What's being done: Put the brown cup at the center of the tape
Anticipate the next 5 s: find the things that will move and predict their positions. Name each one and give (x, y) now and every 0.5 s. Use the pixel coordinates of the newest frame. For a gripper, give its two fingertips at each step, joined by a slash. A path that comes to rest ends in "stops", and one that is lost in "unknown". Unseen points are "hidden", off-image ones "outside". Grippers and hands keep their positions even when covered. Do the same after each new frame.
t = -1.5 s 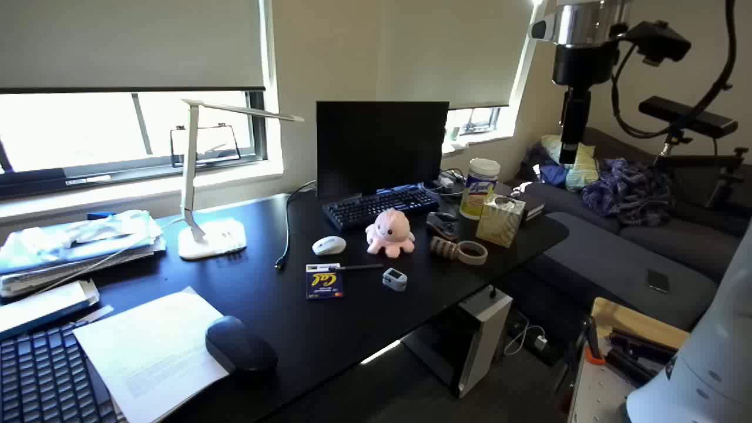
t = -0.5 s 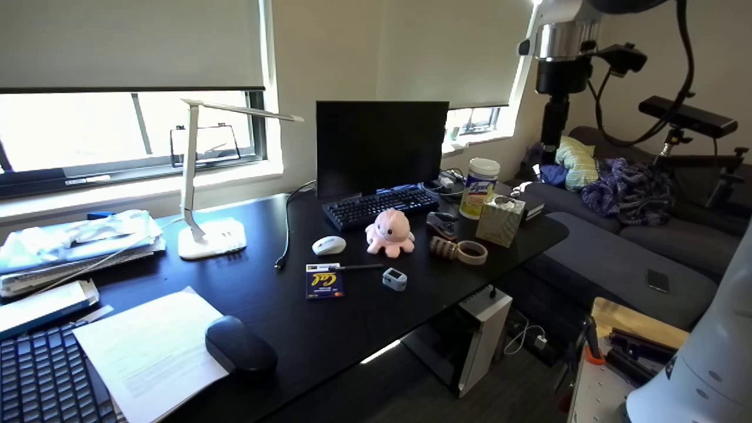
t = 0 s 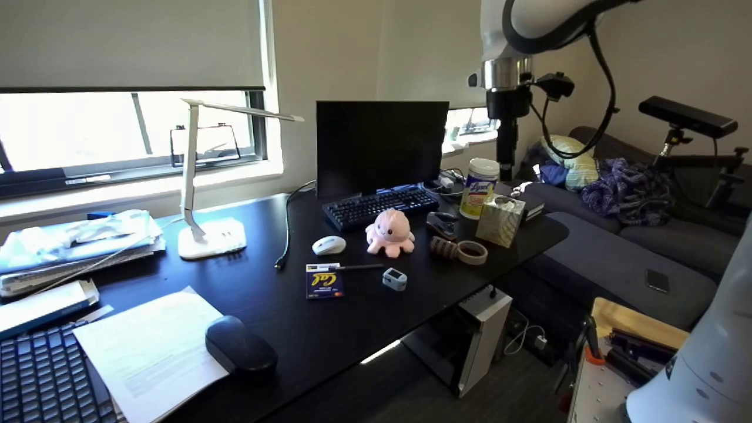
brown ribbed cup: (444, 248) (444, 248) (444, 248) (444, 248) (444, 248) (444, 248) (444, 248) (444, 248) (445, 248) (446, 248) (448, 222)
gripper: (509, 166)/(506, 180) (498, 167)/(492, 182) (479, 181)/(470, 194) (463, 206)/(455, 217) (458, 209)/(449, 220) (447, 221)/(437, 233) (440, 233)/(429, 244) (436, 236)/(425, 247) (442, 239)/(431, 250) (438, 245)/(433, 251) (441, 218)/(435, 220)

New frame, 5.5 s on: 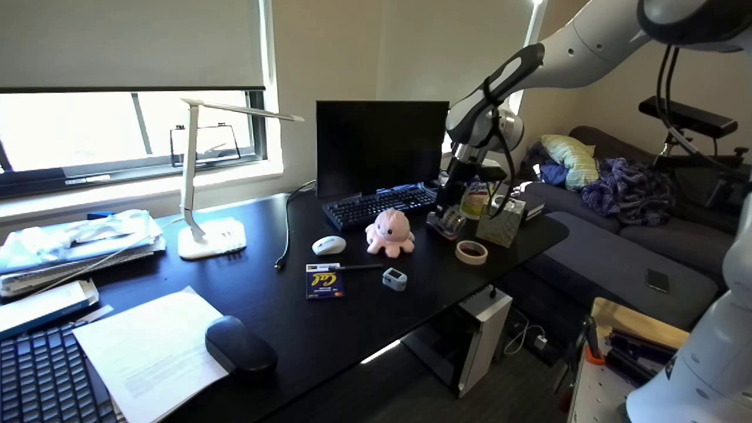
brown ribbed cup: (451, 220) (452, 224) (454, 228) (447, 206) (449, 205) (453, 210) (460, 223) (478, 234) (486, 234) (481, 239) (479, 240)
gripper: (445, 216)/(439, 217) (456, 228)/(448, 230) (451, 221)/(443, 223) (446, 194)/(437, 197) (456, 199)/(449, 202) (455, 200)/(447, 203) (459, 211)/(453, 215) (476, 221)/(470, 226) (482, 222)/(478, 228) (476, 226)/(472, 232) (474, 225)/(470, 233)

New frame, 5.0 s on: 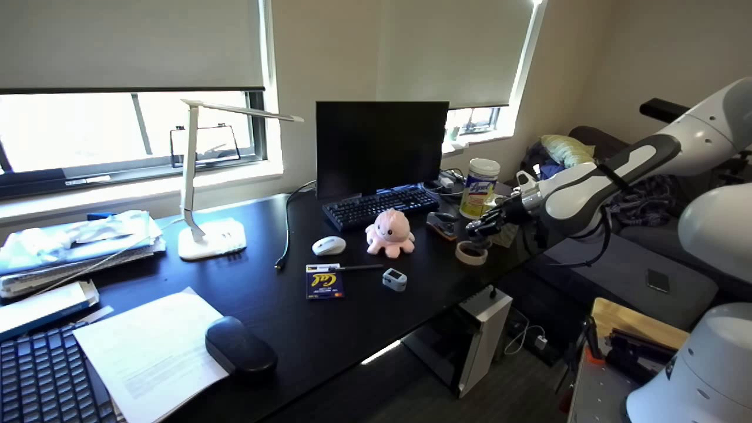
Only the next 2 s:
gripper: (474, 225)/(470, 233) (477, 217)/(470, 231) (471, 210)/(464, 223) (460, 211)/(454, 225) (438, 189)/(433, 203)

